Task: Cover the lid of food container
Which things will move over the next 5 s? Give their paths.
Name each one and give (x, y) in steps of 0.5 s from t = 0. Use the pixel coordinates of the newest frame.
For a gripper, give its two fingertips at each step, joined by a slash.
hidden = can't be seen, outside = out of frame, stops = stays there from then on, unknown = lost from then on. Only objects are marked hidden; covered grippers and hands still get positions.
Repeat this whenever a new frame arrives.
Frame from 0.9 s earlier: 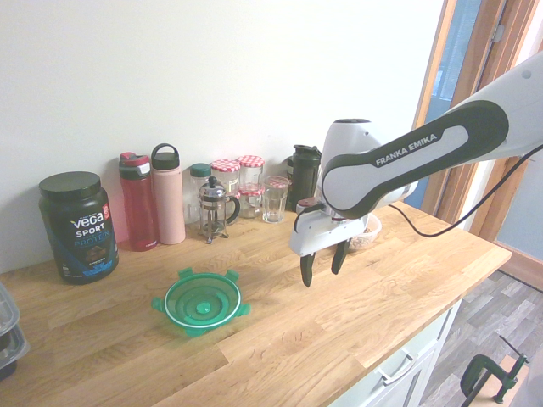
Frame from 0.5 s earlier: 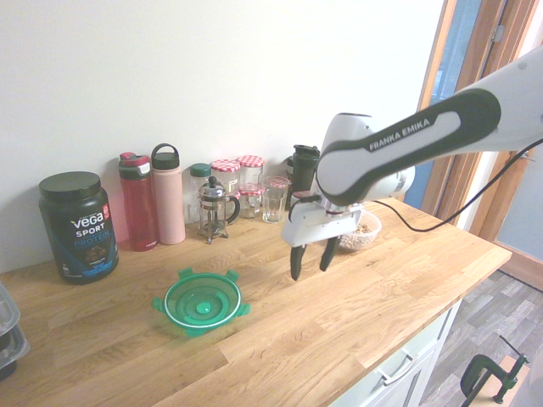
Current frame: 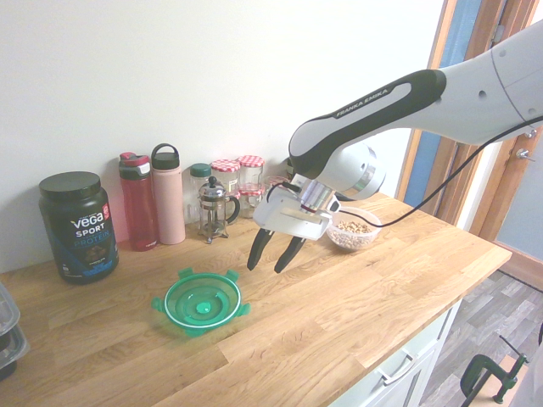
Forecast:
green plastic lid: (202, 302) (202, 302) (202, 302) (202, 302) (200, 301) (199, 301) (207, 292) (241, 259) (300, 194) (355, 161) (366, 163)
robot gripper with black fingers: (250, 270)/(277, 272) (234, 275)/(262, 283) (216, 279)/(245, 287) (200, 283)/(230, 292) (207, 287)/(226, 293) (215, 291)/(222, 293) (223, 280)/(229, 281) (252, 242)/(257, 241) (303, 176)/(308, 174) (351, 144)/(355, 140) (354, 151)/(358, 147)

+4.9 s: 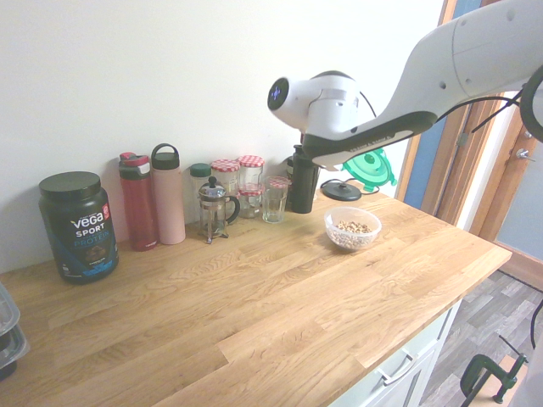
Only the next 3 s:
green plastic lid: (366, 162) (367, 171) (364, 181) (360, 191) (356, 201) (352, 210) (349, 220)
robot gripper with black fingers: (355, 149)/(358, 145) (353, 164)/(356, 159) (349, 175)/(352, 170) (345, 185)/(348, 180) (341, 196)/(344, 191) (330, 206)/(336, 193) (320, 216)/(328, 196)

